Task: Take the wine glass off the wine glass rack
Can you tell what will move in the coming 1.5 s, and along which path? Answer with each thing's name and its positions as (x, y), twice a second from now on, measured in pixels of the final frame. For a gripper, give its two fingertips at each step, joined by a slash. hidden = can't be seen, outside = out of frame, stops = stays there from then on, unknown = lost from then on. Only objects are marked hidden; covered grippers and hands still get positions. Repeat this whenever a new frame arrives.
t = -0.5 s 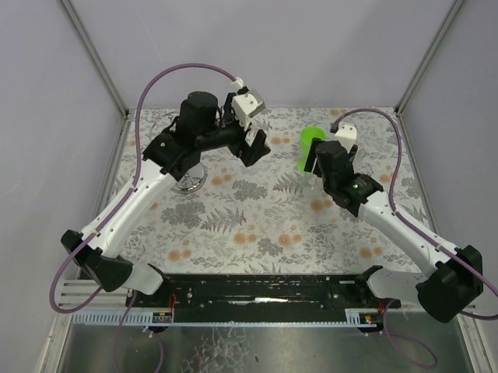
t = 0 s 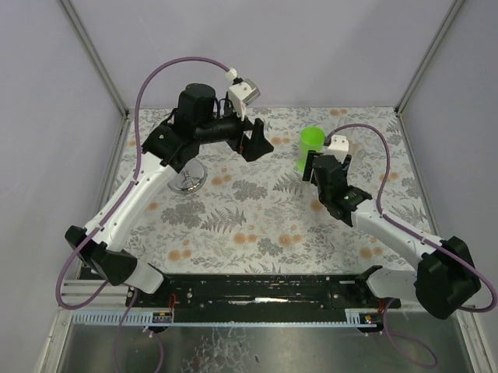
robot's left gripper: (255, 128)/(273, 147) (254, 129)/(273, 148) (253, 128)/(271, 148) (231, 120)/(253, 136)
robot's right gripper: (311, 165)/(333, 168) (308, 168)/(330, 170) (307, 167)/(334, 170) (317, 153)/(345, 161)

